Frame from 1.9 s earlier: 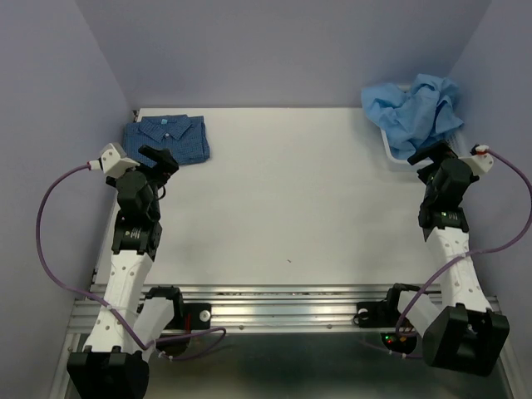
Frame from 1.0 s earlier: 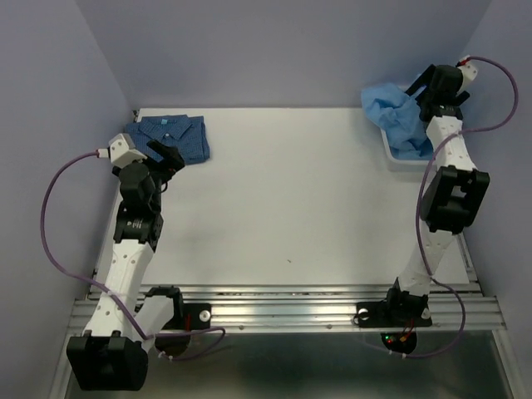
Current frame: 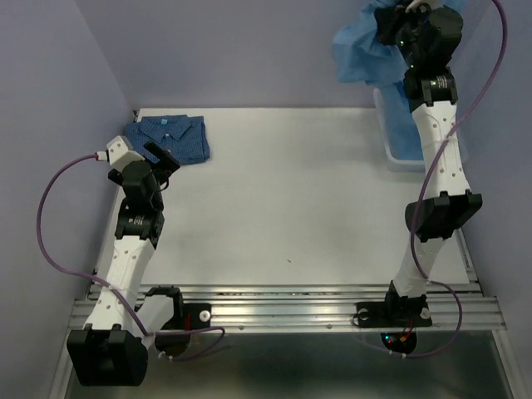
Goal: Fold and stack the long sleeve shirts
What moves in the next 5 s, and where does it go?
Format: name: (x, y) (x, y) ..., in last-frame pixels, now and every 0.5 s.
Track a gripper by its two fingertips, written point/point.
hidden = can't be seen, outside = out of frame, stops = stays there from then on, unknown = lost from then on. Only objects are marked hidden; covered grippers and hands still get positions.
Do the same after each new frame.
light blue long sleeve shirt: (391, 71) (291, 75) (287, 152) (287, 168) (287, 168) (287, 168) (286, 167) (293, 133) (303, 90) (333, 120) (306, 138)
robot's left gripper: (142, 169)/(166, 151) (143, 166)/(166, 149) (158, 178)/(179, 160) (213, 175)/(234, 166) (224, 166)/(244, 159) (242, 159)/(242, 159) (237, 157)/(237, 157) (208, 100)/(208, 100) (160, 60)/(160, 60) (130, 62)/(130, 62) (192, 61)/(192, 61)
robot's right gripper: (376, 9)/(377, 9) outside (318, 153)/(339, 151) (321, 117)/(345, 110) (269, 119)/(287, 106) (263, 134)/(281, 122) (282, 125)/(282, 125) (338, 48)/(338, 48) outside outside outside

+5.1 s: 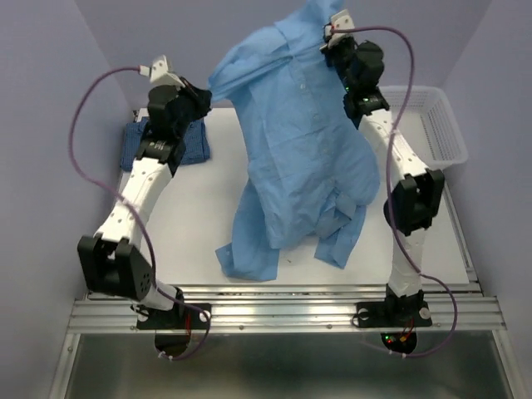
light blue long sleeve shirt: (298, 141) (281, 187) (281, 187) (281, 187) (293, 163) (296, 161) (297, 161) (298, 160) (299, 157) (304, 148) (304, 139)
robot's left gripper: (206, 93)/(206, 93) (176, 153)/(196, 137) (170, 130)/(191, 113) (173, 148)/(194, 132) (169, 154)/(191, 138) (180, 174)/(201, 159) (202, 190)/(222, 178) (219, 181)/(219, 181) (216, 161)/(216, 161) (182, 90)/(182, 90) (147, 120)/(147, 120)
robot's right gripper: (329, 30)/(329, 30) (321, 102)/(344, 96) (268, 186)/(286, 179) (295, 212)/(317, 211) (316, 163)/(338, 161) (304, 187)/(328, 175) (307, 221)/(327, 205) (308, 203)/(320, 195) (317, 182)/(317, 182) (372, 85)/(372, 85) (495, 56)/(495, 56)

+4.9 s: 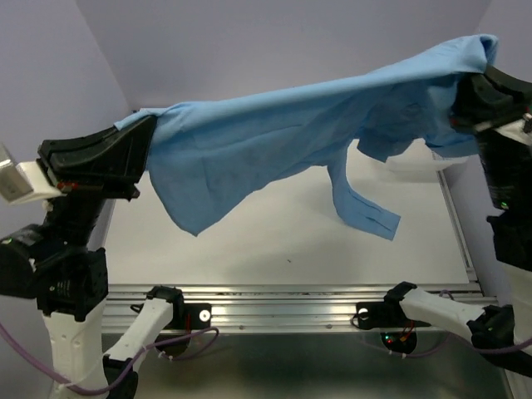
light blue long sleeve shirt: (308, 133) (290, 162) (283, 185) (297, 186) (296, 184) (294, 175) (295, 169) (292, 180) stops
robot's left gripper: (150, 104)/(150, 104) (151, 118)/(151, 118) (173, 120)/(192, 106) (177, 119)/(200, 104) (230, 174)/(252, 165) (229, 188)/(251, 179) (226, 191)/(248, 182) (203, 200)/(225, 191) (193, 202)/(216, 192) (192, 199)/(216, 190) (197, 191)/(220, 182)
robot's right gripper: (471, 40)/(471, 40) (476, 77)/(476, 77) (342, 101)/(343, 100) (315, 134)/(339, 124) (331, 172)/(353, 167) (330, 124)/(330, 124) (326, 106)/(331, 106) (330, 144)/(332, 143) (330, 127)/(331, 127) (319, 91)/(343, 88) (321, 131)/(345, 128)

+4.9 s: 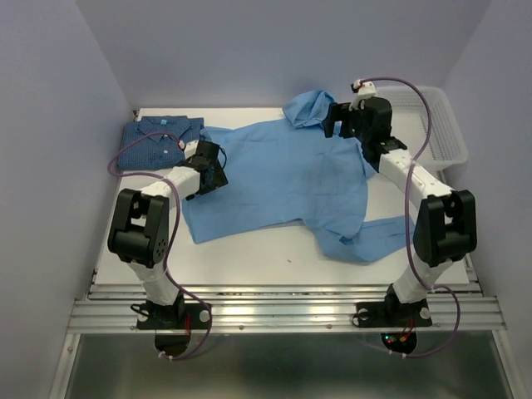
light blue long sleeve shirt: (291, 181) (291, 181) (301, 193) (304, 198) (306, 203) (307, 203) (306, 199) (304, 195) (304, 192) (304, 182) (304, 173)
robot's left gripper: (195, 194)/(218, 184) (213, 173)/(235, 163) (224, 185)/(247, 176) (226, 173)/(250, 165) (216, 152)/(239, 147) (231, 151)/(231, 151) (214, 119)/(218, 118) (194, 124)/(218, 119) (212, 156)/(235, 150) (216, 168)/(238, 162) (212, 164)/(235, 157)
robot's right gripper: (324, 122)/(349, 118) (319, 167)/(342, 166) (350, 192)/(375, 199) (347, 189)/(372, 193) (336, 190)/(361, 192) (341, 194)/(366, 195) (343, 195)/(368, 196) (337, 189)/(362, 191) (341, 188)/(366, 190) (337, 168)/(361, 172) (342, 165)/(367, 167)

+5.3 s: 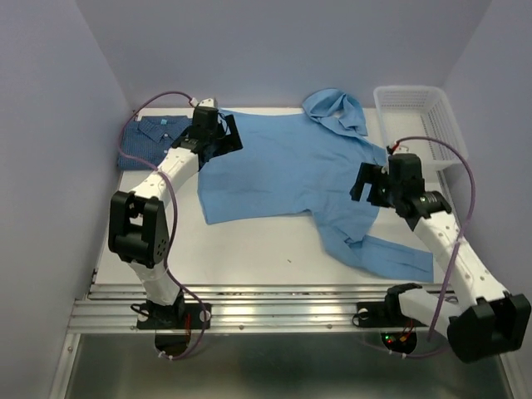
light blue long sleeve shirt: (304, 173) (303, 172) (301, 171) (293, 166) (290, 165) (290, 165) (290, 165) (290, 165) (291, 167) (293, 174) (293, 169)
robot's left gripper: (214, 151)/(238, 144) (211, 165)/(235, 157) (209, 165)/(234, 157) (211, 164)/(235, 157) (227, 197)/(252, 194) (292, 240)/(312, 258) (262, 230)/(288, 238) (200, 232)/(223, 219) (217, 214)/(217, 214) (206, 214)/(206, 214) (212, 190)/(212, 190)
robot's right gripper: (348, 192)/(375, 197) (329, 251)/(359, 252) (346, 263)/(346, 263) (315, 193)/(316, 193) (293, 176)/(318, 174) (333, 156)/(359, 161) (329, 193)/(354, 198) (334, 201)/(358, 208) (348, 211)/(348, 212) (363, 229)/(364, 229) (360, 201)/(361, 202)

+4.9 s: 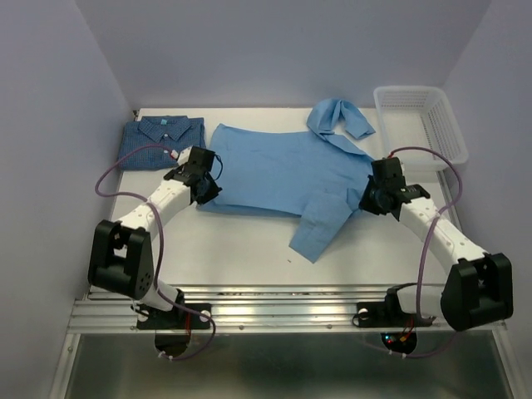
light blue long sleeve shirt: (293, 171) (293, 162) (293, 162) (293, 162) (293, 162) (292, 161) (291, 158) stops
robot's left gripper: (212, 196)/(212, 196) (208, 170)/(216, 165) (201, 164)/(222, 151) (260, 209)/(283, 208) (275, 212)/(299, 216) (291, 221)/(292, 222) (269, 184)/(269, 184) (266, 102)/(266, 102) (280, 83)/(280, 83) (285, 84)/(285, 84) (283, 105)/(283, 105)
robot's right gripper: (363, 206)/(364, 206) (354, 174)/(361, 177) (345, 168)/(370, 176) (354, 176)/(380, 185) (352, 178)/(378, 186) (358, 179)/(385, 188) (359, 184)/(385, 193) (350, 183)/(376, 190) (323, 185)/(344, 190) (315, 168)/(335, 174) (340, 168)/(364, 177)

